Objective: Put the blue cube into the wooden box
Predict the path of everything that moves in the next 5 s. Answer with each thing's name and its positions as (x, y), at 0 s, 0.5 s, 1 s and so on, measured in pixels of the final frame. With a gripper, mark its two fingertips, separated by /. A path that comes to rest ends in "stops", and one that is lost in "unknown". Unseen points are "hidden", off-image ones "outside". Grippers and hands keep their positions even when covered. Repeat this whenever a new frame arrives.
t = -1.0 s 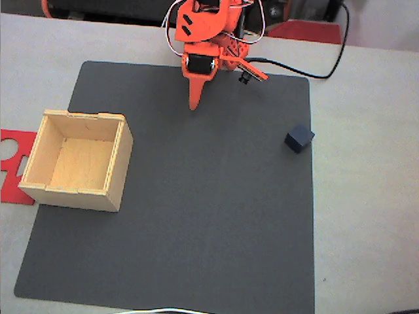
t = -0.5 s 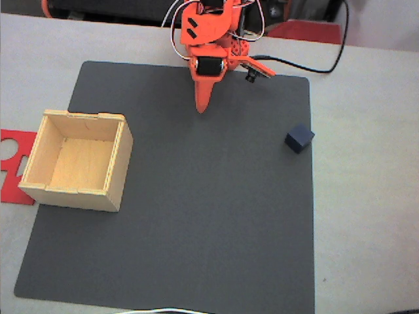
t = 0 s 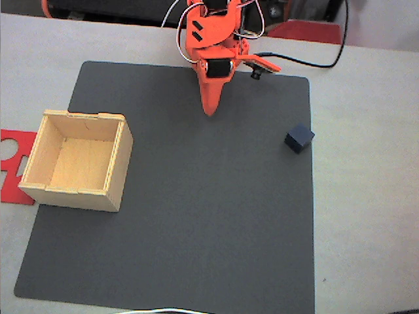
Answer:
dark blue cube: (299, 139) (299, 139) (299, 139) (299, 139) (296, 136) (262, 133) (188, 134) (115, 136) (71, 135) (73, 147) (90, 171)
gripper: (208, 115)/(208, 116) (240, 128)/(254, 138) (269, 127)/(289, 141) (278, 128)/(299, 141) (282, 135)/(301, 148) (274, 141)/(283, 148) (160, 141)/(163, 147) (87, 125)/(83, 130) (63, 130)/(54, 135) (62, 144)/(53, 150) (76, 157)/(65, 166)

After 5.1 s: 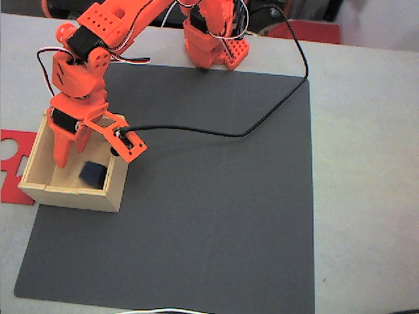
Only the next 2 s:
gripper: (75, 157)/(65, 166) (88, 156)/(88, 156) (203, 48)/(203, 48) (209, 46)/(209, 46) (207, 112)/(207, 112)

